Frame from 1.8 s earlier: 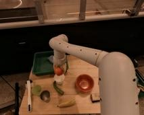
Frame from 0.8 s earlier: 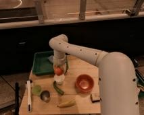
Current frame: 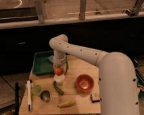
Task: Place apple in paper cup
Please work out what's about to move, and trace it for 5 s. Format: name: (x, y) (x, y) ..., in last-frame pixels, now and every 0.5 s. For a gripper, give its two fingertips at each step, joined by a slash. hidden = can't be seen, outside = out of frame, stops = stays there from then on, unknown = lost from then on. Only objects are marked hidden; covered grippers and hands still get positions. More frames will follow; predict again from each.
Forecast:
red apple: (59, 71) (59, 71) (59, 71) (59, 71) (59, 71) (59, 71) (59, 71) (58, 72) (59, 77) stops
robot's right gripper: (64, 74)/(56, 72) (64, 74)/(56, 72) (64, 75)/(56, 72) (64, 75)/(56, 72) (64, 75)/(56, 72) (64, 75)/(56, 72) (64, 75)/(56, 72) (67, 75)/(53, 71) stops

